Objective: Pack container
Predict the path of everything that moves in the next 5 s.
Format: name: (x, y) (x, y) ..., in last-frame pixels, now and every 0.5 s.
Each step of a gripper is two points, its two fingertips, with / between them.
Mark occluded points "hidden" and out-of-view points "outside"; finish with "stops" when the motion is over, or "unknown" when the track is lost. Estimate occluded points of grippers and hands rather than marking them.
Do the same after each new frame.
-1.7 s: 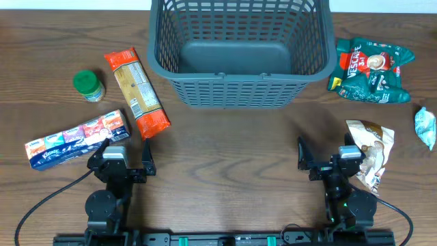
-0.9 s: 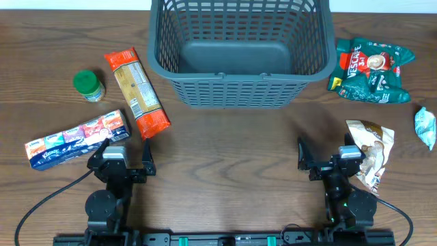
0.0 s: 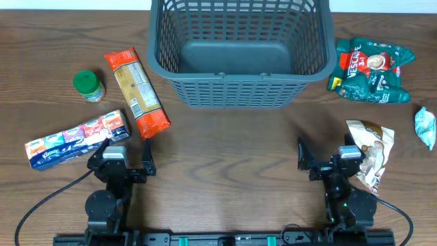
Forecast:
right gripper: (300, 137)/(348, 134) (300, 137)/(348, 134) (300, 137)/(348, 134) (300, 137)/(348, 134) (303, 136)/(351, 134) (319, 126)/(367, 123) (376, 87)/(421, 74) (386, 74)/(432, 62) (383, 63)/(427, 62) (374, 61)/(415, 66) (359, 69)/(397, 72)

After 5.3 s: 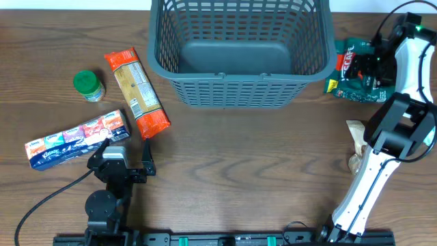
green Nescafe bag: (365, 70) (369, 68) (368, 70) (390, 40) (361, 10) (270, 24) (256, 36) (268, 46) (264, 57) stops
right gripper: (350, 70)/(388, 72) (362, 70)/(380, 72) (362, 72)/(380, 74) (385, 51)/(403, 53) (365, 26)/(384, 29) (276, 34)/(294, 36) (260, 48)/(280, 45) (269, 49)/(299, 45) (268, 38)/(312, 36) (347, 30)/(399, 34) (388, 52)/(432, 62)

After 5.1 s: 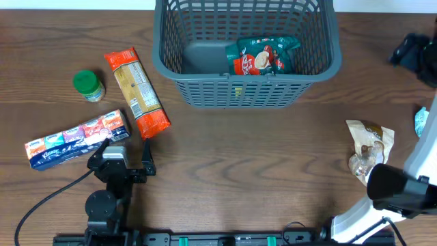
cream and brown pouch: (370, 153) (370, 151) (369, 149) (364, 142) (367, 120) (384, 93) (382, 55) (330, 21) (277, 24) (260, 40) (207, 53)
right gripper: (393, 58)/(436, 68) (370, 89)/(414, 99) (347, 120)/(392, 129) (332, 136)/(374, 146) (339, 126)/(375, 135) (359, 109)/(390, 115) (362, 83)/(391, 83) (322, 51)/(348, 48) (273, 44)/(300, 40) (254, 51)/(292, 47) (249, 47)/(297, 42)

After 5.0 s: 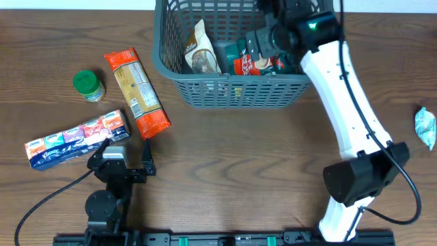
small light blue packet: (425, 128) (425, 128) (425, 128) (425, 128) (425, 128) (425, 128) (425, 128) (425, 128) (424, 126) (418, 121) (405, 96)
right gripper: (249, 46)/(297, 41) (344, 38)/(392, 42) (414, 61)/(435, 69) (411, 91)/(432, 106) (394, 112)/(428, 133) (401, 113)/(433, 129) (404, 121)/(435, 136) (399, 123)/(432, 137) (404, 124)/(430, 136) (406, 123)/(424, 133) (395, 103)/(413, 111)

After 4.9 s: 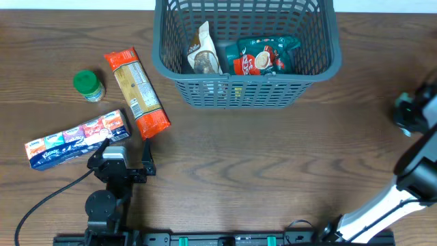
cream and brown pouch: (203, 53) (203, 53) (203, 53) (205, 54) (209, 58) stops
small light blue packet: (406, 114) (400, 45) (315, 23) (267, 56) (244, 72) (236, 76) stops
left gripper: (107, 139)/(147, 139) (107, 139)/(147, 139) (107, 139)/(147, 139) (107, 139)/(147, 139) (107, 139)/(147, 139) (107, 139)/(147, 139) (107, 139)/(147, 139) (107, 139)/(147, 139) (107, 139)/(147, 139) (98, 138)/(141, 137) (81, 129)/(130, 134)
right gripper: (397, 116)/(415, 127) (388, 65)/(408, 68) (314, 48)/(333, 47) (274, 60)/(304, 57) (286, 46)/(325, 46) (360, 42)/(401, 45) (371, 42)/(414, 46) (375, 42)/(420, 48) stops

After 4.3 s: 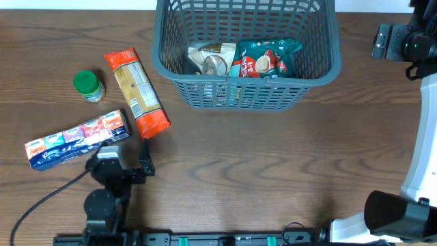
Kleenex tissue multipack: (77, 140) (77, 140) (77, 140) (77, 140) (77, 140) (77, 140) (77, 136) (76, 132) (74, 125) (45, 99) (79, 65)
left gripper: (104, 141)/(145, 139) (88, 132)/(134, 136) (71, 123)/(123, 132) (61, 115)/(114, 131) (73, 112)/(111, 136) (84, 110)/(109, 140) (86, 115)/(106, 141) (88, 114)/(102, 137) (84, 105)/(98, 128) (60, 78)/(78, 105) (86, 56)/(106, 83)

